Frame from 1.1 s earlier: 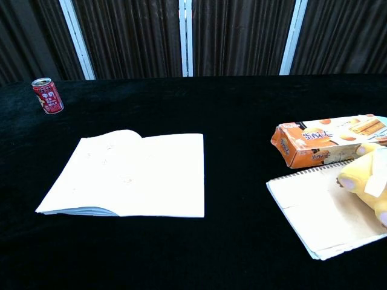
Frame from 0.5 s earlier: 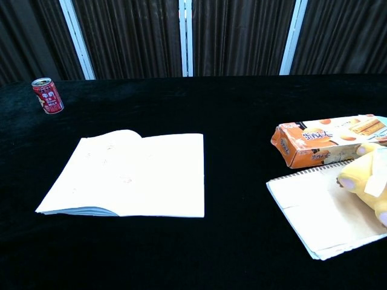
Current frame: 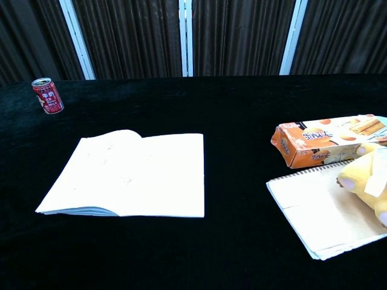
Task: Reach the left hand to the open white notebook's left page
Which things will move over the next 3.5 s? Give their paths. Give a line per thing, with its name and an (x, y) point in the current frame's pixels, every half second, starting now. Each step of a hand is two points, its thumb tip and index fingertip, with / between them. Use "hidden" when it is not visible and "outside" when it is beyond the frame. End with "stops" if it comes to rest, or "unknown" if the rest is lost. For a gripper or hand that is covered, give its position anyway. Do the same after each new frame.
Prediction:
white notebook: (130, 175) (130, 175) (130, 175) (130, 175) (131, 174) (133, 173) (137, 166) (145, 157)
left robot hand: outside (5, 208)/(32, 127) (50, 211)/(76, 136) (64, 216)/(93, 144) (66, 216)/(95, 146) (68, 210)/(95, 145) (73, 189)/(101, 132) (89, 163)/(119, 105)

